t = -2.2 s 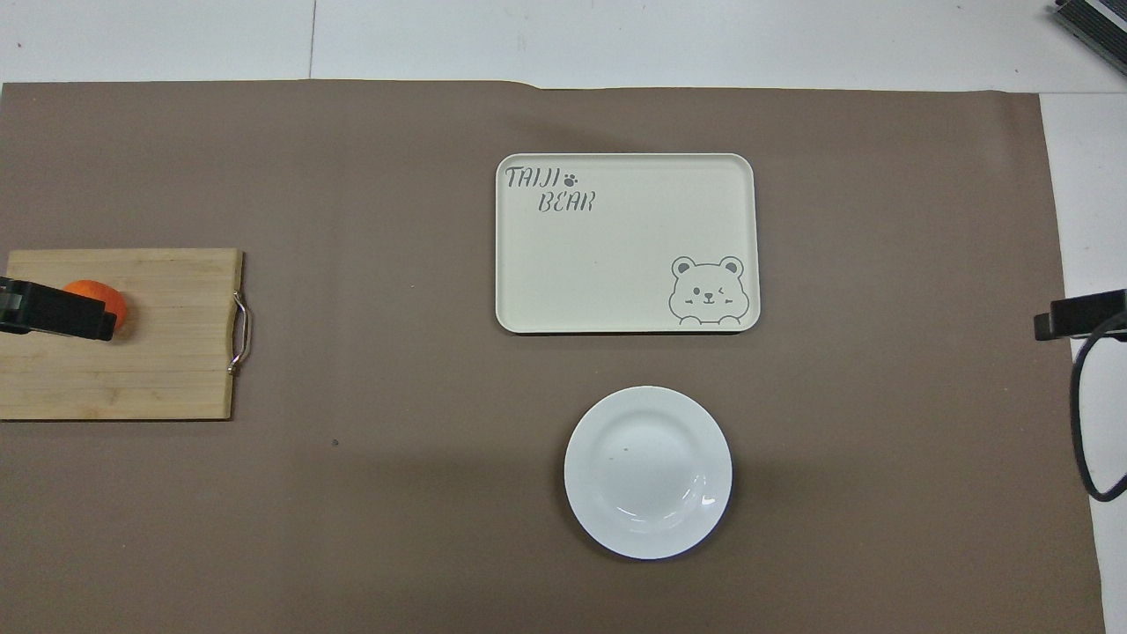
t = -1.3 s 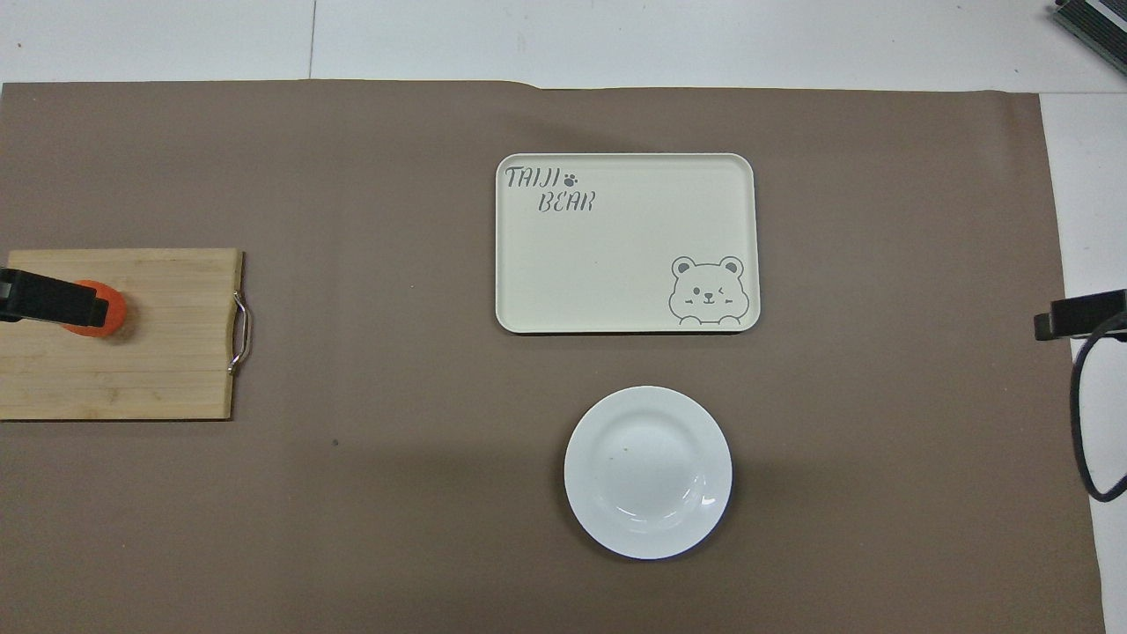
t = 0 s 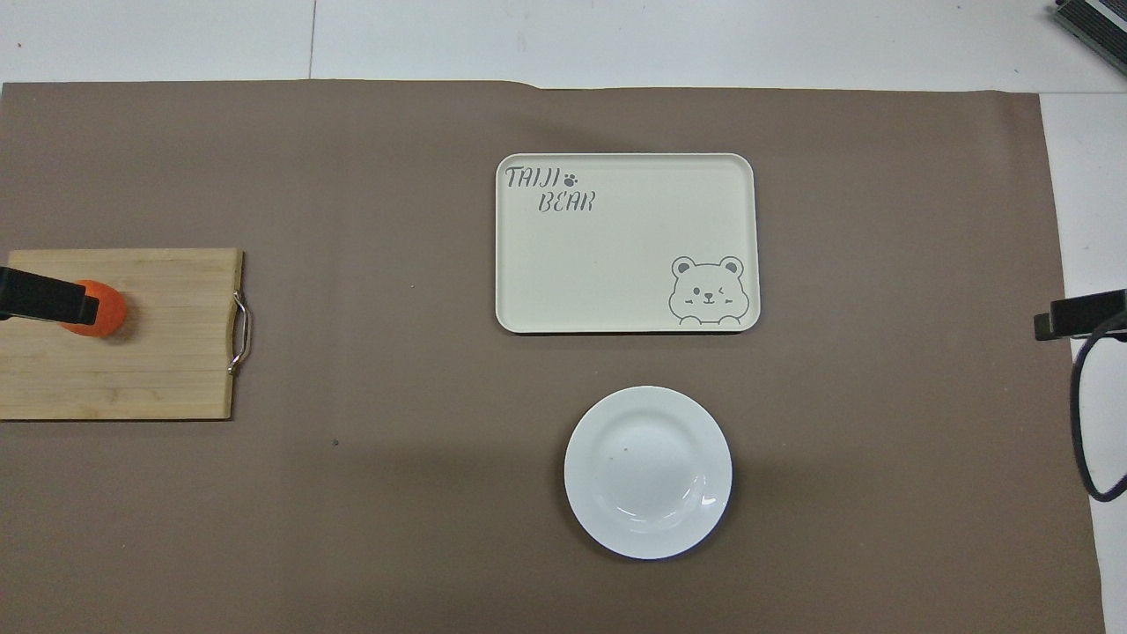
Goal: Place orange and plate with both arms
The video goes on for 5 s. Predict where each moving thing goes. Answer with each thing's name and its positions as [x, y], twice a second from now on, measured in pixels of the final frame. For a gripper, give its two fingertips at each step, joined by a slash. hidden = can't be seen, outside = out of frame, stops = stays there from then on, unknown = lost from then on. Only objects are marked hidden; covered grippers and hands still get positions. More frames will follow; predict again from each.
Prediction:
orange: [90, 310] [90, 310] [90, 310] [90, 310] [90, 310] [90, 310] [91, 310] [110, 307] [211, 310] [432, 343] hidden
robot's left gripper: [94, 310]/outside [87, 298]/outside [96, 295]/outside [103, 290]/[11, 271] [86, 289]/[5, 266] [77, 287]/[5, 266] [121, 300]/[62, 285] [122, 304]/[78, 293] [229, 303]/[187, 286] [475, 342]/[429, 327] [657, 455]/[606, 439]

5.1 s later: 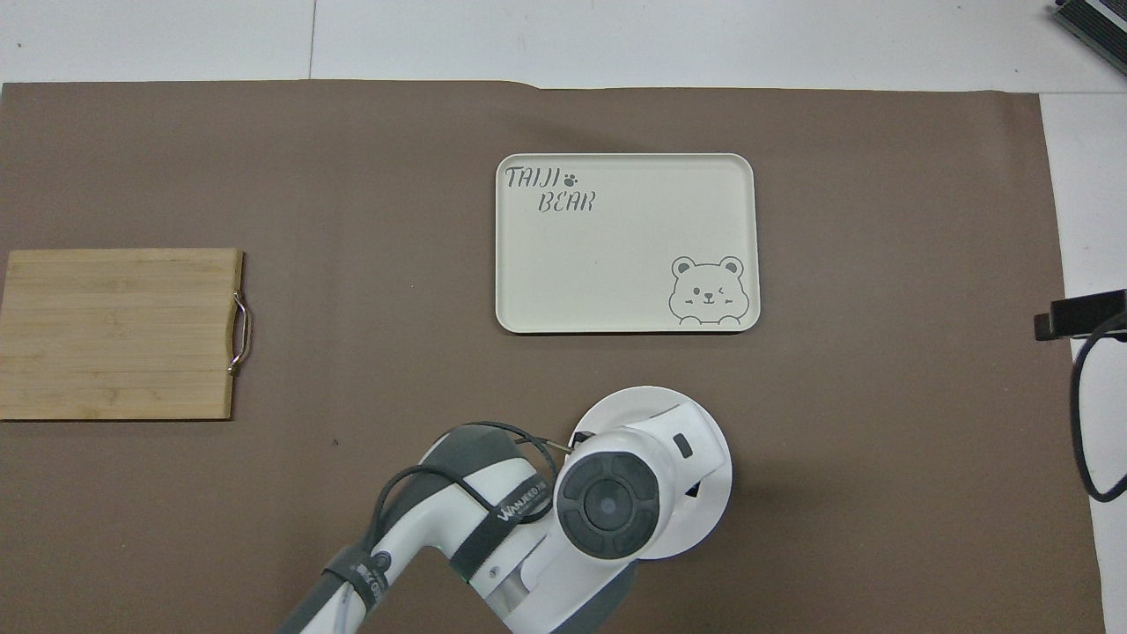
robot's left gripper: [668, 464]/[617, 448] [684, 475]/[625, 455] [621, 413]/[551, 397] [395, 322]/[315, 299] [188, 297]/[91, 270] [182, 288]/[84, 260] [182, 328]/[85, 301] [175, 329]/[75, 304] stops
robot's right gripper: outside/[1042, 328] outside/[1042, 328] outside/[1042, 328] outside/[1042, 328] outside/[1042, 328] outside/[1042, 328] outside/[1043, 328] outside/[1039, 325] [987, 353]/[918, 347] [904, 372]/[857, 377] [814, 388]/[777, 391]

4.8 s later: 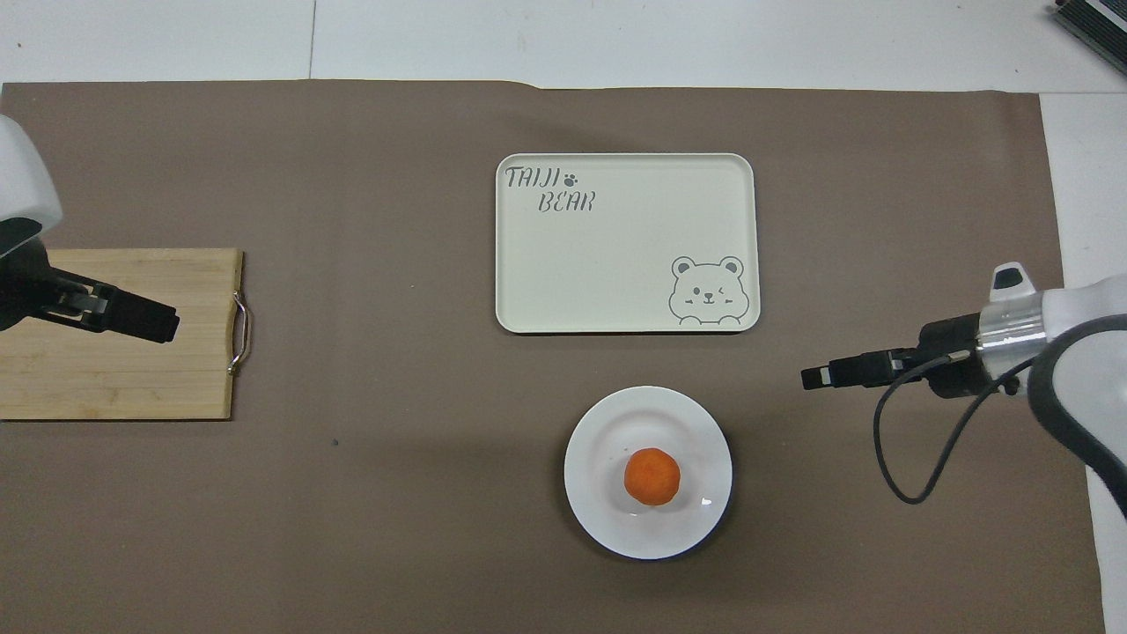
orange: [652, 475] [652, 475] [652, 475] [651, 476] [647, 477] [622, 456] [616, 428] [615, 397] [625, 336] [627, 237] [614, 200]
white plate: [648, 472] [648, 472] [648, 472] [648, 472] [644, 473] [636, 473] [635, 464] [636, 434] [639, 378] [635, 281] [624, 240]
robot's right gripper: [844, 377]/[805, 380] [785, 405]/[753, 407] [735, 428]/[708, 430] [719, 438]/[692, 440] [706, 447]/[682, 448] [689, 448]/[687, 448] [691, 440]/[690, 440] [695, 410]/[694, 410] [701, 359]/[700, 359] [703, 264]/[702, 264] [691, 218]/[689, 218]

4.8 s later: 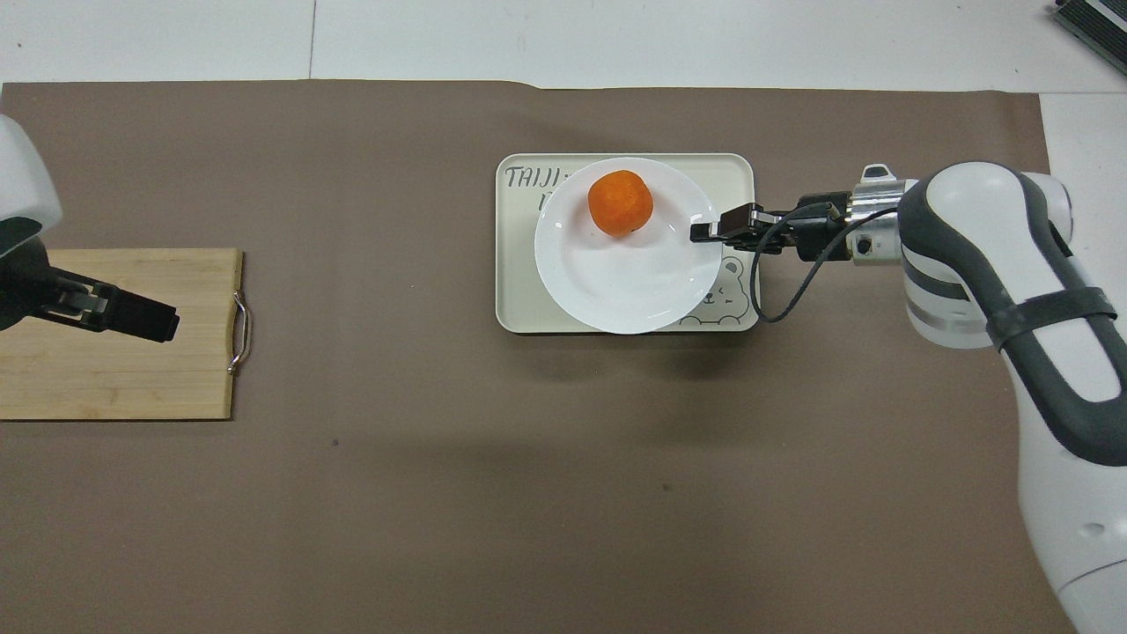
orange: [620, 202] [608, 197] [593, 202] [577, 235] [586, 248] stops
white plate: [629, 245] [620, 235] stops
robot's right gripper: [694, 237]/[693, 237] [687, 214]/[685, 213] [675, 221]/[674, 220] [672, 227]/[671, 226] [698, 225]/[677, 214] [764, 211]/[720, 199] [853, 214]/[790, 213] [950, 245]/[873, 246] [1049, 287]/[961, 284] [1115, 322]/[1021, 311] outside/[1050, 334]

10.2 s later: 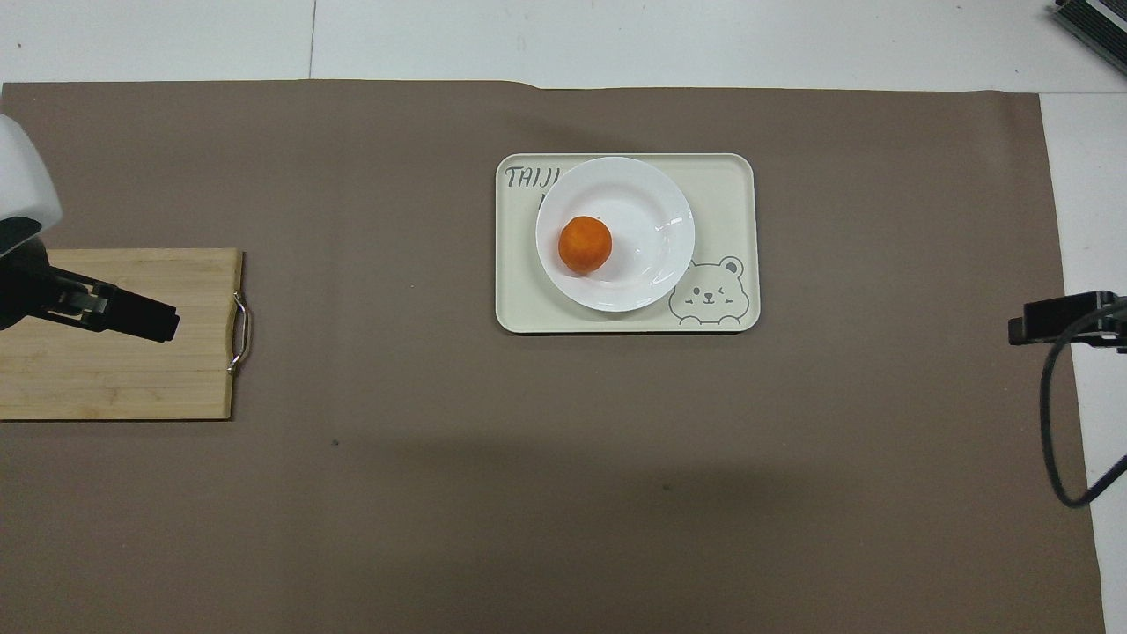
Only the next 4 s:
robot's right gripper: [1116, 341]/[1016, 333] [1123, 344]/[1023, 334] outside/[1036, 337] stops

